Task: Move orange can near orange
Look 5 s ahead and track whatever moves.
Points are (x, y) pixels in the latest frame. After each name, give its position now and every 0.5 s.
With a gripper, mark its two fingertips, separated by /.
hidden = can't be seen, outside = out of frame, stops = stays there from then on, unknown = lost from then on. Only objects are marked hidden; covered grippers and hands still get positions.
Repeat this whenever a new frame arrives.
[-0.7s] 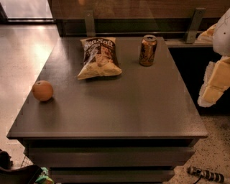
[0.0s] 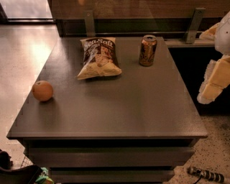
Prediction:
orange soda can: (148, 51) (148, 51) (148, 51) (148, 51) (148, 51) (148, 51) (148, 51) (147, 50) (145, 49) (144, 47) (145, 38)
robot gripper: (203, 101)/(201, 37) (192, 86)/(199, 32) (181, 72)/(198, 28) (167, 60)/(190, 27) (153, 58)/(176, 31) (143, 56)/(165, 33) (134, 50)/(148, 34) (134, 48)/(144, 35) (134, 47)/(141, 36) (133, 44)/(139, 34) (133, 35)/(139, 24)

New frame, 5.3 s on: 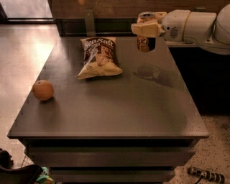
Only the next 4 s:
orange soda can: (146, 32) (137, 38) (127, 42) (117, 49) (101, 61) (86, 76) (77, 85) (72, 92) (69, 95)
robot gripper: (133, 28)/(139, 17) (122, 33)/(129, 21) (112, 38)/(120, 25) (101, 45)/(109, 32) (84, 59)/(93, 43) (68, 76)/(77, 58) (59, 86)/(69, 69) (54, 93)/(64, 76) (51, 96)/(63, 78)

